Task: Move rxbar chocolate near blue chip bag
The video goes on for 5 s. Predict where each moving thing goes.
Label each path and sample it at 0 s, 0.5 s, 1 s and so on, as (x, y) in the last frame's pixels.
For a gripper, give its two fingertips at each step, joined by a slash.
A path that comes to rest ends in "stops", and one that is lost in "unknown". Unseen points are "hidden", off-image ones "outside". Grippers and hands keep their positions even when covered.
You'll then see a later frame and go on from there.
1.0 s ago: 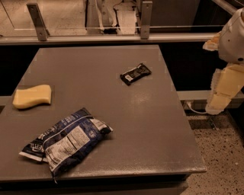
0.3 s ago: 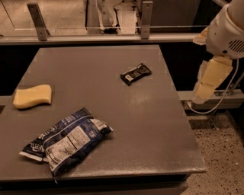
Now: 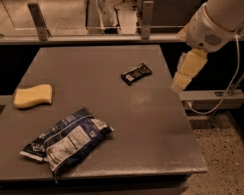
black rxbar chocolate bar: (136, 74) (136, 74) (136, 74) (136, 74) (136, 74) (136, 74) (136, 74) (135, 74) (135, 75) (132, 77) (130, 80)
white robot gripper with yellow fingers: (176, 89)/(178, 37) (150, 86)/(158, 44) (133, 90)/(144, 56) (132, 92)/(142, 57) (135, 92)/(145, 56) (135, 92)/(146, 56) (135, 91)/(145, 59) (134, 90)/(142, 62) (133, 89)/(139, 64) (132, 86)/(137, 67) (131, 84)/(135, 70)

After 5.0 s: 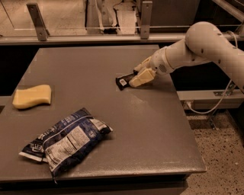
black rxbar chocolate bar: (130, 80) (130, 80) (130, 80) (131, 78) (126, 78) (119, 79) (111, 86) (103, 90) (112, 94) (116, 99) (116, 99)
white robot gripper with yellow fingers: (131, 84)/(135, 70) (131, 83)/(134, 71) (131, 83)/(134, 71) (132, 78)/(136, 66) (130, 78)/(132, 64) (125, 79)/(127, 64) (116, 86)/(118, 70) (109, 89)/(110, 74) (106, 95)/(106, 73) (117, 110)/(112, 61) (121, 111)/(115, 62)

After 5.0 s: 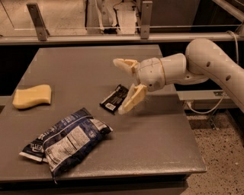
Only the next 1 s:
white robot gripper with yellow fingers: (121, 111)/(115, 62) (129, 111)/(123, 64) (138, 110)/(131, 67)

